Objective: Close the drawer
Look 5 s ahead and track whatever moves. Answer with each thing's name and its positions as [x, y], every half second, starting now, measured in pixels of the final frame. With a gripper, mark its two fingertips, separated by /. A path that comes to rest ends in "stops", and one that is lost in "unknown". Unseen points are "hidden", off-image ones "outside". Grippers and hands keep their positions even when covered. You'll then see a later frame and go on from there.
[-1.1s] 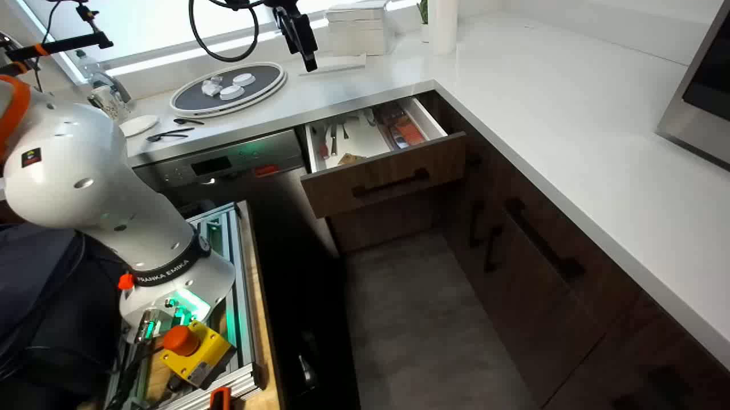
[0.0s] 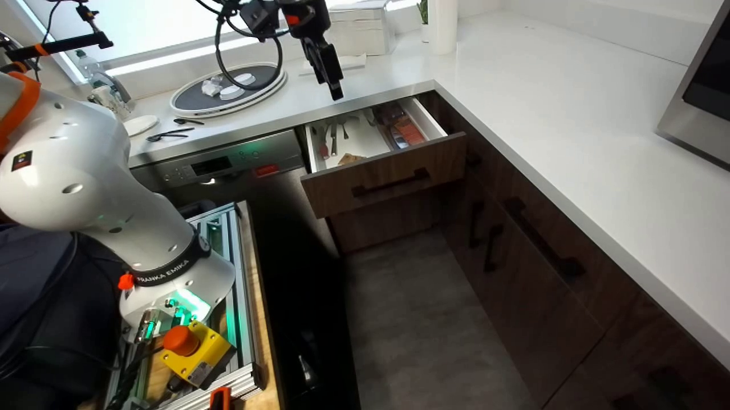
dark wooden drawer: [380, 155] [380, 155] [380, 155] [380, 155] [380, 155] [380, 155] [379, 154] [375, 147] [371, 139] [368, 133] [367, 131]
gripper: [340, 99]/[325, 85] [369, 152]/[363, 144] [370, 160]/[368, 157] [376, 158]/[376, 158] [378, 158]/[378, 158] [385, 163]/[385, 163] [388, 162]/[388, 162] [387, 153]/[387, 153] [383, 139]/[383, 139] [380, 135]/[380, 135] [379, 134]/[379, 134]

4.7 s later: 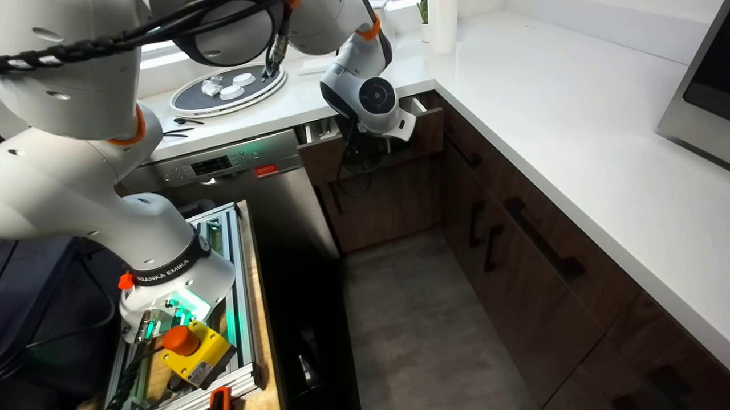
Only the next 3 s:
gripper: [380, 136]/[380, 136] [378, 131]/[378, 131] [374, 123]/[374, 123] [370, 116]/[370, 116] [375, 115]/[375, 115] [373, 108]/[370, 101] [363, 83]/[355, 57]

